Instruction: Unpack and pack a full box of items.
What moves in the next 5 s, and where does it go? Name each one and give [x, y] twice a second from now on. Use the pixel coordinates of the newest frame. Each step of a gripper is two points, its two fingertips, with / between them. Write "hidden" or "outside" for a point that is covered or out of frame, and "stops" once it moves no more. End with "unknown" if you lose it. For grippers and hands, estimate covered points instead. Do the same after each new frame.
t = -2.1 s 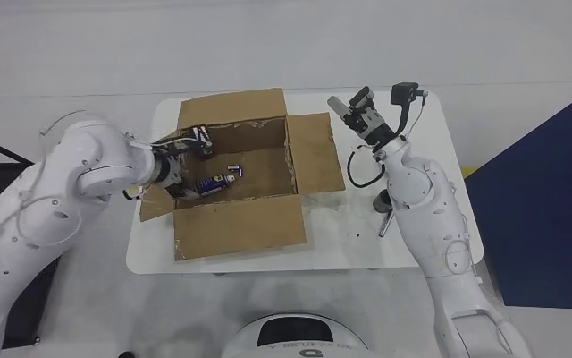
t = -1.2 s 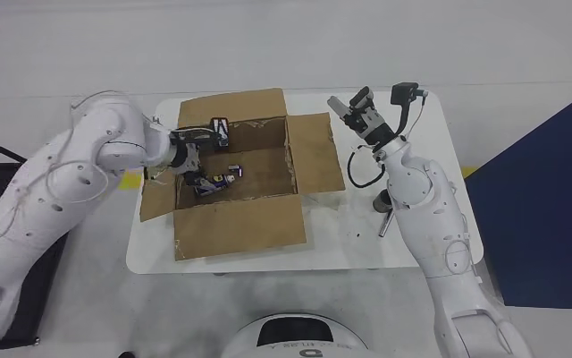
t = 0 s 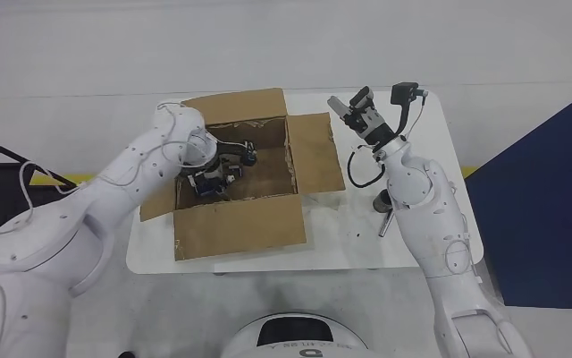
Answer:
blue spray can: [214, 184] [214, 184] [214, 180] [217, 170] [222, 162] [231, 148] [251, 119] [255, 114] [273, 117] [298, 107] [322, 96]
robot's left gripper: [221, 159]/[227, 200] [223, 161]/[227, 201] [228, 169]/[229, 191] [228, 155]/[230, 166] [249, 139]/[250, 152] [252, 142]/[253, 155] [262, 96]/[263, 109] [266, 93]/[267, 103] [286, 100]/[288, 111] [289, 95]/[291, 107] [286, 89]/[289, 115]
robot's right gripper: [328, 99]/[356, 90] [328, 99]/[356, 90] [328, 99]/[356, 90] [328, 99]/[356, 90] [328, 99]/[356, 90] [327, 100]/[356, 91] [332, 103]/[354, 92] [287, 141]/[312, 112] [266, 137]/[290, 113] [260, 121]/[272, 112] [266, 112]/[275, 106]

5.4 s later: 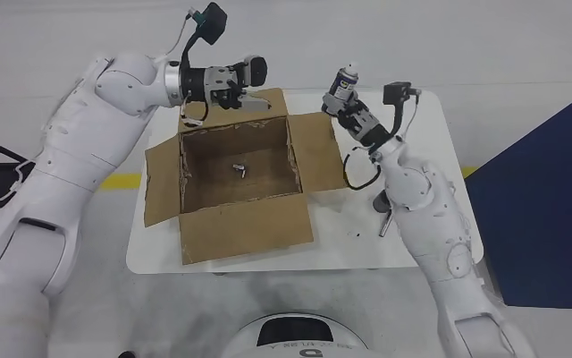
blue spray can: [341, 88] [431, 107] [436, 109] [439, 133] [435, 146] [427, 148] [425, 146] [425, 147] [426, 148] stops
robot's left gripper: [266, 68]/[269, 108] [205, 62]/[210, 94] [197, 71]/[204, 101] stops
robot's right gripper: [327, 93]/[337, 91] [419, 105]/[431, 111] [424, 107]/[437, 113] [439, 135]/[453, 141] [430, 146]/[444, 150] [420, 145]/[434, 149] [418, 144]/[431, 148] [419, 144]/[432, 148] [418, 146]/[433, 150] [405, 148]/[443, 158] [413, 148]/[457, 158]

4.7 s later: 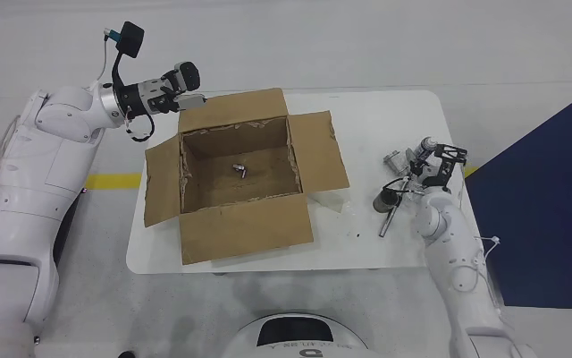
open cardboard box: [245, 174] [245, 174] [245, 174] [245, 174] [245, 174] [245, 174] [245, 174] [245, 172] [245, 163] [245, 155] [245, 153]
small metal elbow fitting: [240, 170] [240, 170] [240, 170] [240, 170] [240, 170] [240, 170] [240, 170] [240, 169] [240, 162] [239, 154] [239, 153]
robot's left gripper: [197, 71]/[204, 101] [197, 71]/[204, 101] [197, 71]/[204, 101] [198, 109]/[219, 130] [205, 126]/[229, 148] [214, 137]/[236, 174] [228, 142]/[244, 180] [195, 124]/[211, 141] [181, 110]/[195, 132] [169, 128]/[184, 148] [169, 155]/[182, 167]
robot's right gripper: [406, 148]/[449, 160] [416, 145]/[460, 153] [420, 141]/[459, 149] [393, 140]/[437, 135] [386, 146]/[431, 134] [386, 146]/[431, 134] [386, 146]/[431, 134] [377, 143]/[420, 124] [314, 150]/[356, 106] [308, 130]/[348, 101] [287, 137]/[324, 109]

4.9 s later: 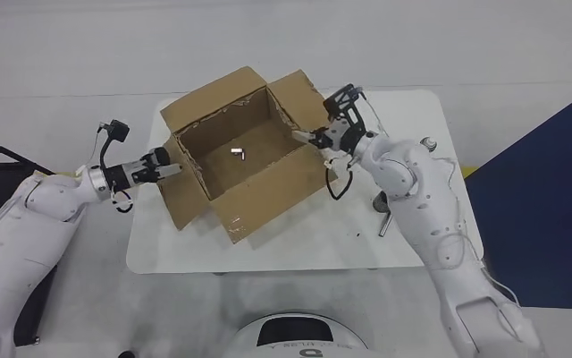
open cardboard box: [245, 153] [243, 156] [245, 160] [248, 161] [251, 161] [257, 161] [257, 161] [257, 161] [257, 161] [267, 162] [274, 163]
small metal elbow fitting: [239, 153] [240, 154] [244, 156] [247, 158] [250, 157] [255, 156] [255, 156] [255, 156] hidden hidden hidden
robot's left gripper: [167, 155]/[181, 168] [171, 154]/[186, 163] [176, 136]/[191, 150] [181, 128]/[188, 140] [188, 130]/[191, 132] [191, 130]/[192, 124] [191, 130]/[192, 124] [191, 130]/[192, 124] [191, 130]/[192, 124] [191, 130]/[193, 124] [206, 143]/[212, 135]
robot's right gripper: [290, 135]/[327, 106] [283, 163]/[311, 134] [295, 209]/[308, 172] [321, 211]/[328, 163] [324, 200]/[335, 151] [308, 203]/[319, 149] [246, 184]/[262, 136] [239, 167]/[266, 132] [239, 161]/[253, 144] [240, 159]/[254, 144] [246, 158]/[261, 142]

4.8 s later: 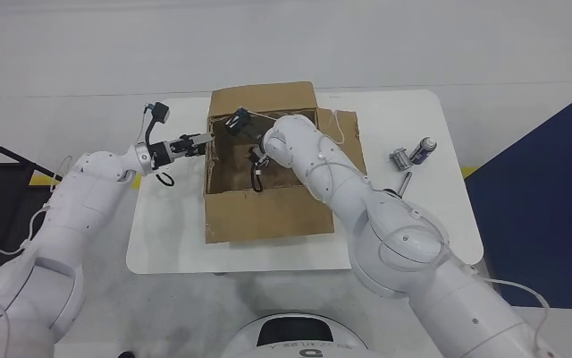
robot's right gripper: [246, 158]/[261, 142] [246, 158]/[261, 142] [240, 166]/[270, 134] [248, 171]/[277, 142] [263, 166]/[278, 152] [265, 164]/[273, 157] [262, 158]/[263, 158] [261, 151]/[261, 151] [254, 160]/[268, 145] [254, 164]/[269, 147] [248, 173]/[276, 141]

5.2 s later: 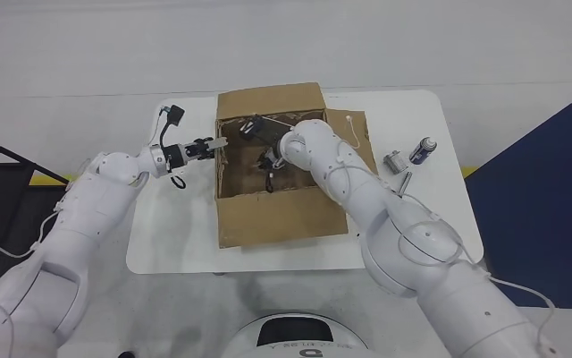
open cardboard box: [283, 166] [290, 166] [290, 166] [290, 166] [290, 166] [290, 166] [290, 166] [290, 166] [274, 165] [243, 162] [234, 161]
small metal elbow fitting: hidden hidden hidden [262, 161] [257, 156] [271, 141] [330, 122] [369, 126] [371, 135] [371, 138] [372, 141]
robot's left gripper: [217, 147]/[227, 141] [223, 147]/[233, 142] [218, 143]/[225, 137] [209, 137]/[213, 130] [214, 141]/[219, 134] [214, 141]/[219, 134] [210, 114]/[223, 119] [255, 150]/[283, 162] [221, 140]/[255, 144] [185, 137]/[218, 134] [184, 137]/[217, 133]
robot's right gripper: [250, 171]/[278, 140] [262, 170]/[274, 156] [267, 163]/[268, 163] [259, 153]/[260, 153] [249, 148]/[250, 148] [265, 136]/[265, 136] [334, 120]/[335, 119] [377, 118]/[378, 118] [372, 126]/[373, 125] [377, 130]/[378, 130] [379, 142]/[379, 142]

